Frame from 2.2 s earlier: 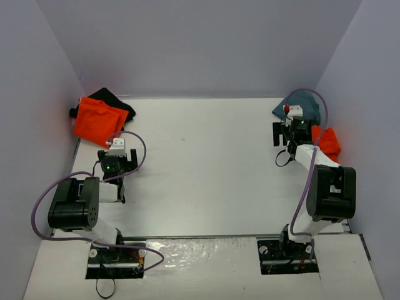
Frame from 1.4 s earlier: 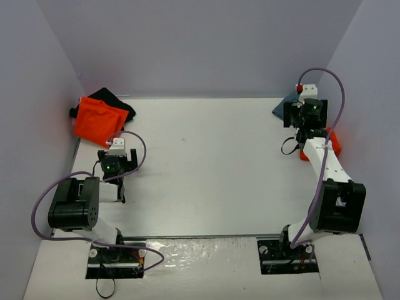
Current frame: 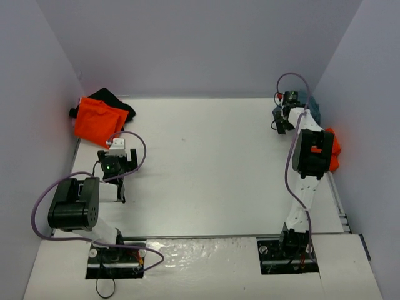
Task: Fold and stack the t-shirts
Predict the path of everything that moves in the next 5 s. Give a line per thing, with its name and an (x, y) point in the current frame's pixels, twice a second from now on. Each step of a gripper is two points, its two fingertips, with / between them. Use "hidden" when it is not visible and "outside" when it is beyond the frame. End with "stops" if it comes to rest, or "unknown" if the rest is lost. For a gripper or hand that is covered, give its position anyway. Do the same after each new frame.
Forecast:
teal t-shirt: (299, 111) (299, 111) (299, 111) (287, 117) (228, 149) (168, 181) (150, 191) (148, 193) stops
robot's right gripper: (286, 133)/(304, 128) (284, 129)/(301, 125) (301, 128)/(302, 128) (298, 115)/(300, 114) (210, 113)/(211, 111) (228, 120)/(232, 116) (208, 155)/(212, 147) (197, 176)/(199, 171) (189, 187)/(190, 183) (199, 184)/(201, 178) (195, 190)/(196, 184)

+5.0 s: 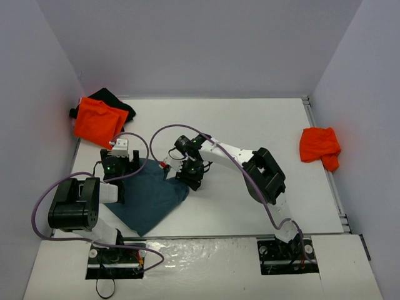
teal t-shirt: (146, 194) (146, 194) (146, 193) (167, 182) (219, 133) (216, 147) (176, 197) stops
robot's left gripper: (113, 156)/(135, 156) (113, 156)/(135, 156) (113, 156)/(134, 156) (112, 156)/(134, 156) (112, 156)/(134, 156) (112, 156)/(134, 156) (112, 156)/(134, 156) (117, 153)/(138, 155) (126, 139)/(145, 145) (158, 160)/(159, 161) (161, 171)/(167, 179)
robot's right gripper: (194, 190)/(195, 184) (187, 188)/(188, 182) (185, 188)/(185, 184) (203, 163)/(203, 162) (247, 91)/(249, 90) (203, 147)/(204, 145) (208, 169)/(208, 147) (204, 163)/(209, 146) (207, 159)/(213, 143) (226, 143)/(237, 127) (231, 137)/(245, 122)

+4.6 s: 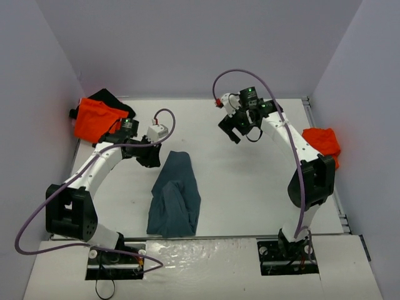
teal t-shirt: (175, 197) (175, 197) (175, 197) (175, 190) (162, 129) (130, 142) (149, 162) (173, 181) (174, 205) (175, 217) (175, 217)
robot's left gripper: (159, 163)/(160, 164) (162, 173)/(168, 181) (172, 186)/(176, 193) (175, 185)/(175, 186) (132, 97)/(133, 99) (122, 99)/(123, 100) (174, 123)/(175, 124) (109, 105)/(130, 143) (126, 105)/(139, 123) (149, 131)/(158, 146) (150, 170)/(151, 171)
robot's right gripper: (231, 139)/(243, 123) (231, 137)/(245, 122) (238, 131)/(253, 117) (240, 130)/(256, 117) (235, 132)/(251, 118) (232, 133)/(248, 120) (234, 134)/(249, 120) (233, 135)/(248, 121) (223, 143)/(236, 129) (230, 134)/(245, 121) (243, 124)/(261, 114)

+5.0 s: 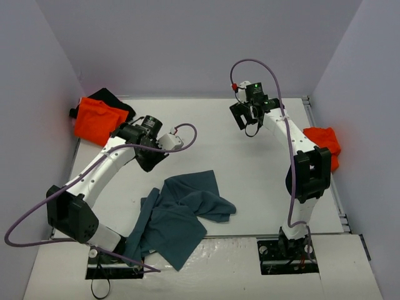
teal t-shirt: (175, 217) (175, 217) (175, 217) (175, 217) (175, 217) (175, 213) (175, 203) (173, 195) (170, 188) (136, 159) (140, 148)
robot's left gripper: (150, 168)/(152, 170) (147, 184)/(148, 185) (146, 181)/(154, 191) (150, 185)/(156, 195) (152, 189)/(157, 197) (158, 194)/(159, 196) (155, 165)/(156, 166) (132, 142)/(133, 143) (124, 141)/(126, 142) (88, 87)/(90, 87) (99, 70)/(100, 71)
robot's right gripper: (243, 124)/(262, 114) (243, 124)/(262, 114) (244, 124)/(263, 114) (244, 125)/(263, 115) (244, 125)/(263, 115) (244, 126)/(263, 115) (238, 129)/(257, 118) (217, 152)/(230, 143) (225, 170)/(237, 161) (218, 179)/(223, 165) (212, 175)/(219, 162)

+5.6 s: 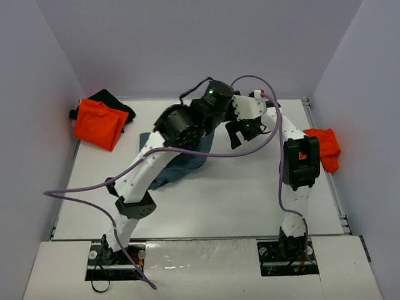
teal t-shirt: (179, 153) (137, 161) (121, 191) (151, 179) (175, 174) (155, 164) (159, 182) stops
robot's left gripper: (218, 96)/(218, 97) outside (109, 78)/(110, 80) (183, 91)/(184, 92) (185, 84)/(186, 85) (109, 88)/(111, 90) (157, 107)/(158, 108) (137, 93)/(138, 94) (137, 98)/(138, 99) stops
robot's right gripper: (232, 147)/(246, 139) (236, 139)/(251, 131) (227, 142)/(241, 132) (231, 140)/(245, 131) (224, 142)/(235, 132) (208, 156)/(217, 144) (206, 166)/(213, 153) (199, 177)/(203, 158) (196, 180)/(202, 161) (195, 178)/(201, 159) (194, 166)/(204, 146)

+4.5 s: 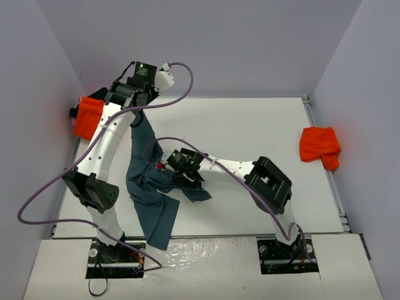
robot's right gripper: (195, 179)/(201, 160) (194, 165)/(204, 145) (190, 183)/(197, 163) (187, 192)/(193, 171) (184, 192)/(190, 172) (181, 188)/(188, 167) (183, 192)/(188, 171) (181, 189)/(187, 169) (182, 187)/(188, 167) (187, 180)/(194, 161) (191, 176)/(196, 164)

